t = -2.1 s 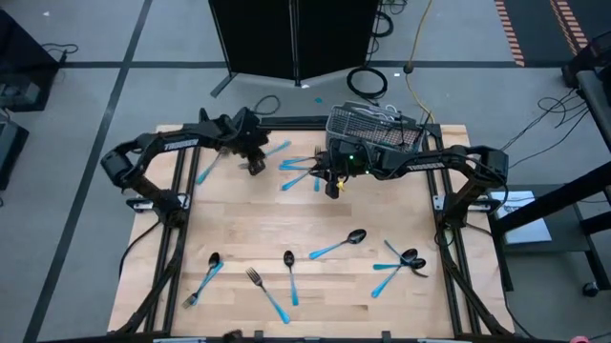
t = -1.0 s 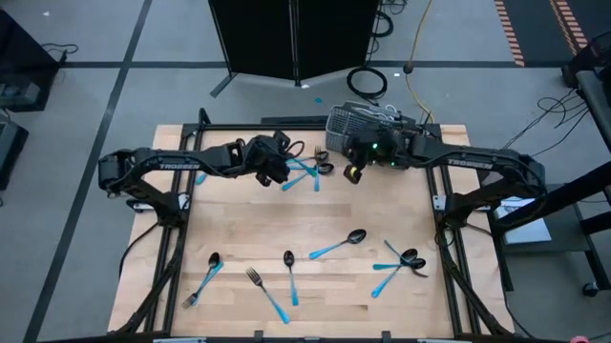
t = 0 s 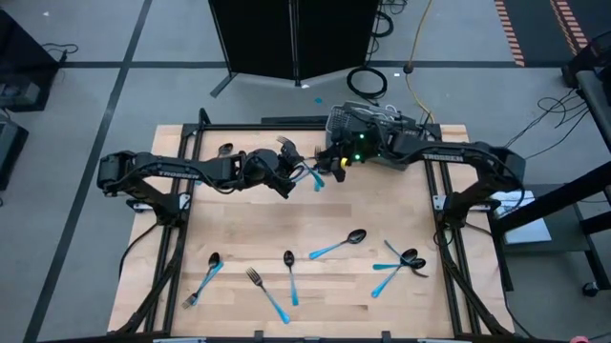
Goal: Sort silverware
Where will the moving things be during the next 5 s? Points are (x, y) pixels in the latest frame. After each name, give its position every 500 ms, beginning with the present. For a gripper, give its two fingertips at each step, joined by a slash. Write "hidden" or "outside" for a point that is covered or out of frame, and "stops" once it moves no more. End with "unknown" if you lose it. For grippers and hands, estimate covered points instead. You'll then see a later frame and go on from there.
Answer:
blue-handled fork: (301, 161) (301, 161) (302, 161) (306, 164) (309, 161) (327, 145) (362, 121) (380, 117) (382, 125) (382, 131) (381, 136)
robot's left gripper: (302, 158)/(302, 158) (302, 158)/(302, 158) (304, 159)/(304, 159) (309, 161)/(309, 161) (311, 160)/(310, 160) (306, 150)/(304, 157) (278, 140)/(279, 151) (277, 144)/(277, 156) stops
robot's right gripper: (314, 166)/(317, 157) (309, 166)/(312, 157) (305, 169)/(308, 159) (306, 167)/(307, 166) (308, 165)/(308, 165) (318, 141)/(318, 141) (367, 102)/(367, 102) (381, 114)/(381, 114) (380, 115)/(380, 115) (378, 117)/(378, 117) (380, 117)/(384, 115)

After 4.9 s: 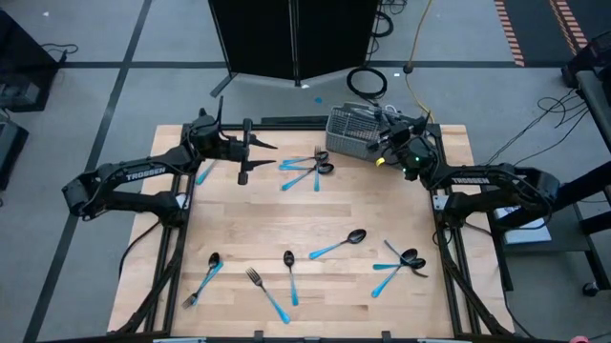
robot's left gripper: (277, 149)/(276, 160) (277, 150)/(276, 161) (275, 146)/(275, 157) (275, 148)/(275, 157) (278, 149)/(278, 159) (288, 175)/(285, 185) (293, 181)/(291, 191) (293, 188)/(292, 198) (286, 179)/(287, 188) (298, 163)/(300, 171) (311, 173)/(313, 180)
robot's right gripper: (380, 117)/(383, 116) (377, 108)/(383, 105) (336, 135)/(339, 129) (313, 163)/(316, 158) (308, 161)/(310, 155) (304, 168)/(307, 163) (305, 172)/(307, 167) (308, 177)/(309, 171) (310, 179)/(311, 173) (310, 179)/(312, 173) (317, 174)/(318, 168)

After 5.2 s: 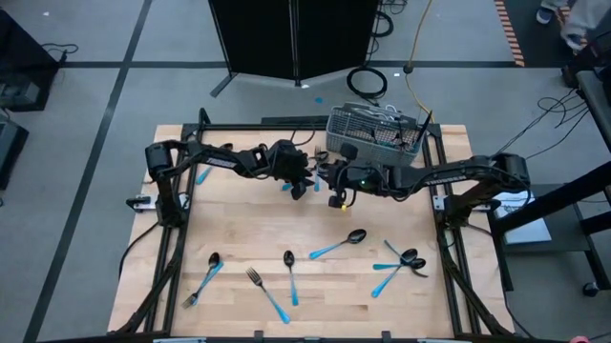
robot's left gripper: (312, 175)/(314, 183) (310, 171)/(312, 179) (304, 164)/(305, 172) (297, 153)/(299, 160) (309, 156)/(311, 163) (313, 157)/(317, 164) (311, 168)/(314, 175) (306, 164)/(309, 172) (283, 140)/(287, 148) stops
robot's right gripper: (318, 174)/(320, 168) (336, 160)/(339, 154) (335, 160)/(338, 155) (332, 162)/(335, 156) (332, 162)/(335, 156) (332, 161)/(335, 155) (332, 161)/(335, 155) (335, 163)/(338, 158) (334, 163)/(337, 158) (331, 163)/(335, 161) (314, 158)/(318, 155)

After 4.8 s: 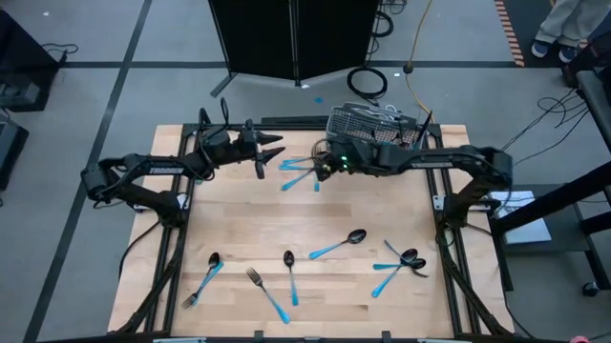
blue-handled fork: (317, 169) (317, 169) (317, 168) (316, 167) (315, 165) (316, 157) (317, 149) (328, 120) (368, 119) (375, 129) (376, 132)
robot's right gripper: (320, 159)/(324, 157) (309, 163)/(313, 160) (312, 172)/(317, 170) (314, 170)/(319, 168) (317, 173)/(320, 172) (320, 170)/(320, 170) (311, 158)/(311, 158) (331, 127)/(331, 127) (369, 123)/(369, 123) (383, 124)/(383, 124) (386, 122)/(386, 122)

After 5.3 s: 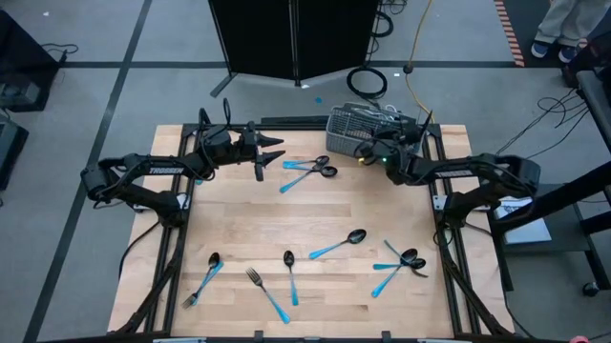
robot's left gripper: (284, 142)/(285, 151) (284, 142)/(285, 151) (284, 143)/(286, 152) (287, 150)/(288, 160) (294, 169)/(294, 177) (272, 216)/(269, 225) (272, 255)/(265, 264) (270, 287)/(262, 295) (270, 288)/(262, 296) (264, 292)/(263, 293) (267, 284)/(267, 284)
robot's right gripper: (383, 126)/(384, 126) (377, 120)/(383, 118) (340, 127)/(345, 122) (328, 171)/(332, 166) (324, 191)/(327, 186) (317, 208)/(317, 201) (308, 228)/(308, 221) (310, 252)/(310, 244) (309, 278)/(310, 270) (298, 293)/(299, 285) (294, 280)/(296, 272)

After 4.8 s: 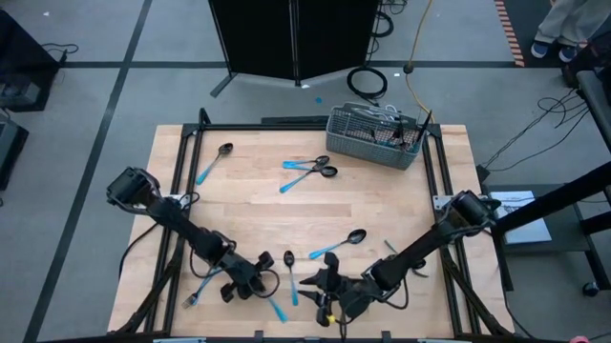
blue-handled fork: (266, 294) (269, 276) (269, 257) (270, 250) (275, 237) (280, 234) (285, 230) (288, 228) (296, 211) (312, 187) (368, 149)
robot's left gripper: (264, 290)/(264, 290) (268, 271)/(268, 272) (268, 254)/(268, 254) (270, 246)/(270, 246) (273, 233)/(273, 233) (278, 236)/(278, 236) (285, 228)/(285, 228) (286, 226)/(285, 226) (287, 225)/(284, 228) (267, 213)/(264, 223) (239, 203)/(239, 216)
robot's right gripper: (297, 290)/(299, 282) (295, 264)/(298, 257) (293, 260)/(296, 253) (296, 256)/(298, 249) (293, 241)/(298, 229) (283, 244)/(288, 230) (284, 240)/(289, 228) (286, 232)/(286, 231) (287, 225)/(287, 225) (309, 188)/(309, 188) (371, 134)/(371, 134)

